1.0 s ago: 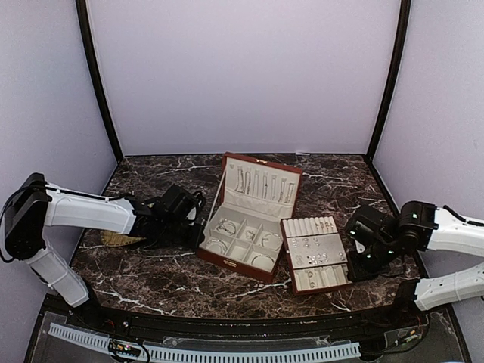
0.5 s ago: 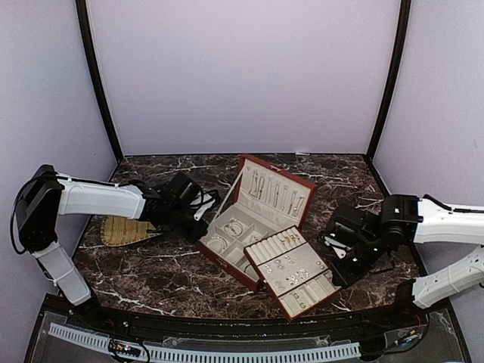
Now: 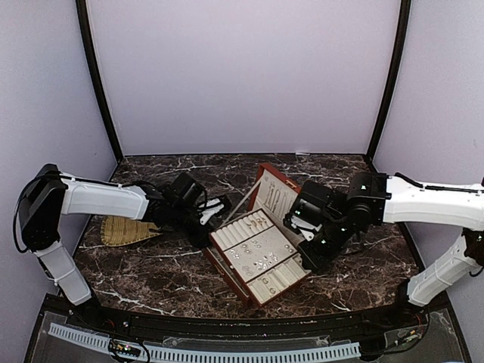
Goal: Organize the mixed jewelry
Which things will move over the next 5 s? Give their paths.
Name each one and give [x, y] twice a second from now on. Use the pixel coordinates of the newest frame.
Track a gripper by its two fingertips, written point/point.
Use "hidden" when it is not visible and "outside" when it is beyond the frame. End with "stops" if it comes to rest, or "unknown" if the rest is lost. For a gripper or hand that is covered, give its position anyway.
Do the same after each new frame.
red-brown jewelry box: [264, 236] [264, 236] [264, 236] [264, 236] [264, 236] [264, 236] [264, 236] [264, 236] [261, 239] [250, 250] [248, 255]
cream jewelry tray with rings and earrings: [260, 256] [245, 244] [251, 245] [252, 246] [250, 250] [248, 253] [247, 255] [247, 255] [247, 255] [247, 255] hidden
robot's left gripper: [211, 233]/[218, 242] [183, 210]/[199, 223] [159, 197]/[178, 205] [142, 180]/[163, 186] [139, 178]/[161, 185] [139, 179]/[161, 185] [138, 178]/[160, 184] [138, 177]/[160, 184] [140, 179]/[161, 185] [147, 181]/[167, 188] [185, 223]/[202, 226]
robot's right gripper: [304, 266]/[306, 265] [287, 251]/[288, 250] [294, 251]/[296, 250] [293, 248]/[294, 247] [290, 251]/[291, 250] [285, 256]/[290, 252] [272, 258]/[286, 246] [273, 186]/[301, 177] [319, 204]/[347, 203] [268, 237]/[296, 225] [273, 269]/[306, 266]

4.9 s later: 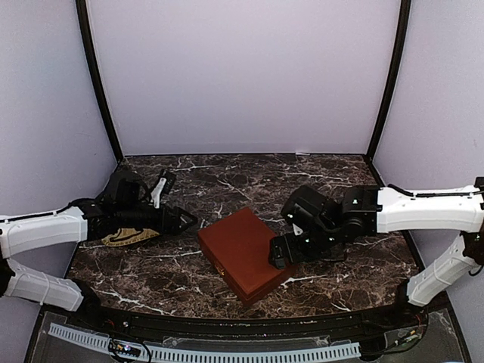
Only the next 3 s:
robot's left gripper: [179, 215]/[196, 219] [191, 232]/[209, 236] [194, 233]/[211, 238] [196, 209]/[217, 216] [181, 180]/[202, 182] [110, 188]/[132, 183] [106, 198]/[130, 196]
robot's right gripper: [270, 260]/[303, 255] [264, 272]/[297, 275] [262, 276]/[295, 280] [264, 256]/[298, 253] [278, 191]/[307, 190] [360, 180]/[383, 188] [377, 191]/[401, 200]

